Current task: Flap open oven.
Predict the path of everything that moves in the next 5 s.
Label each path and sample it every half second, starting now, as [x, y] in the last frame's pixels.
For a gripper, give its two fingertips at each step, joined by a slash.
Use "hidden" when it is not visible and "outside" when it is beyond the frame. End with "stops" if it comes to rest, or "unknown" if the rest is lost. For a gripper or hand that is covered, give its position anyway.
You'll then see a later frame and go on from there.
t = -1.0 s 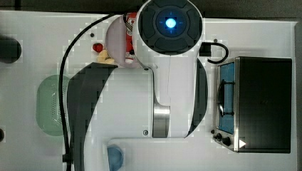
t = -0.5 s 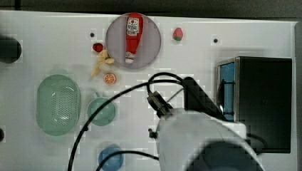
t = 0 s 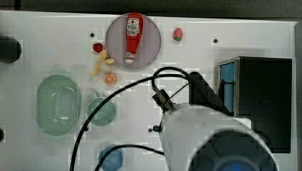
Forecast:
blue oven door with black handle: [226, 98] [226, 98] [226, 98] [226, 98] [226, 98] [226, 98] [226, 98] [225, 98] [219, 98] [206, 97] [201, 96]
gripper: [180, 123]/[167, 105] [175, 117]/[167, 109] [207, 106]/[197, 102] [240, 105]/[230, 102] [241, 100]/[233, 99] [235, 102]/[228, 101] [235, 98]/[226, 98] [233, 98]/[225, 98] [217, 95]/[210, 95] [196, 94]/[189, 94] [188, 96]/[182, 97]

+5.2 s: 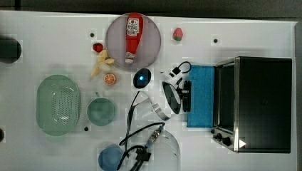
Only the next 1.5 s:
gripper: [185, 95]/[179, 96] [184, 94]/[178, 94] [169, 85]/[163, 83] [159, 75]/[152, 70]

